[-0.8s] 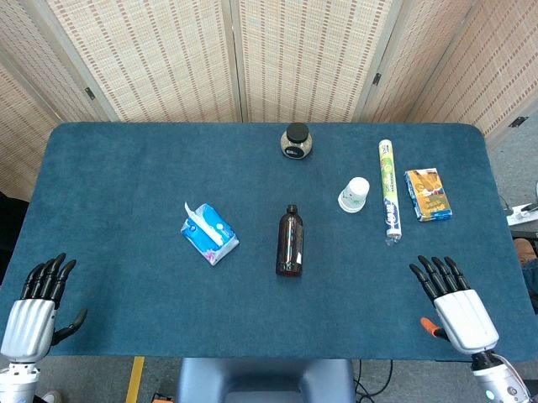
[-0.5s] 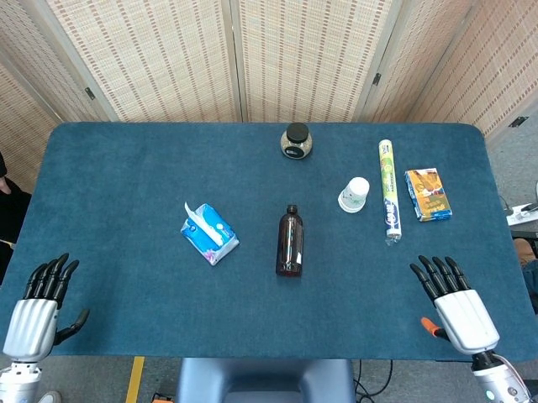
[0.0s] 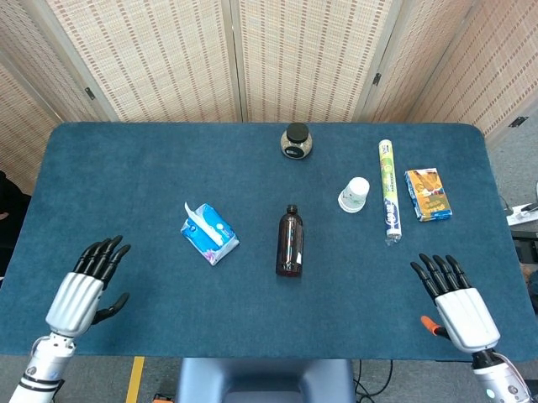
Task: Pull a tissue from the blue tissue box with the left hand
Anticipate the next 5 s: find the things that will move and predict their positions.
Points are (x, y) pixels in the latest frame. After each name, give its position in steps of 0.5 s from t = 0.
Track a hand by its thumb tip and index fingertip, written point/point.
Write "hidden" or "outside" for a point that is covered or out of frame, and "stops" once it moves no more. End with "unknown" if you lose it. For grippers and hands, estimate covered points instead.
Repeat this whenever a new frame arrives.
blue tissue pack: (210, 234) (210, 234) (210, 234) (210, 234) (210, 234) (209, 241) (209, 259) (198, 252) (187, 248) (183, 254) (184, 264)
white tissue: (202, 223) (202, 223) (202, 223) (202, 223) (202, 223) (201, 229) (202, 233) (194, 230) (186, 228) (179, 230) (173, 226)
left robot hand: (127, 295)/(129, 246) (161, 269)/(174, 226) (192, 243)/(214, 207) (200, 231)/(215, 212) (208, 224)/(210, 222) (205, 228)/(208, 225) (203, 222)/(205, 217) (193, 215)/(197, 210) (184, 213)/(188, 207) (176, 215)/(180, 208) (163, 212)/(167, 202)

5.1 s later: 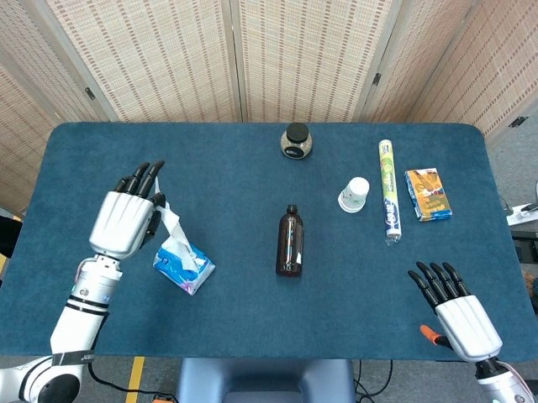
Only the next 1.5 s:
white tissue: (171, 222) (134, 229) (113, 267) (110, 297)
left robot hand: (158, 211)/(162, 201) (103, 228)/(107, 222) (86, 274)/(89, 267) (91, 299)/(77, 249)

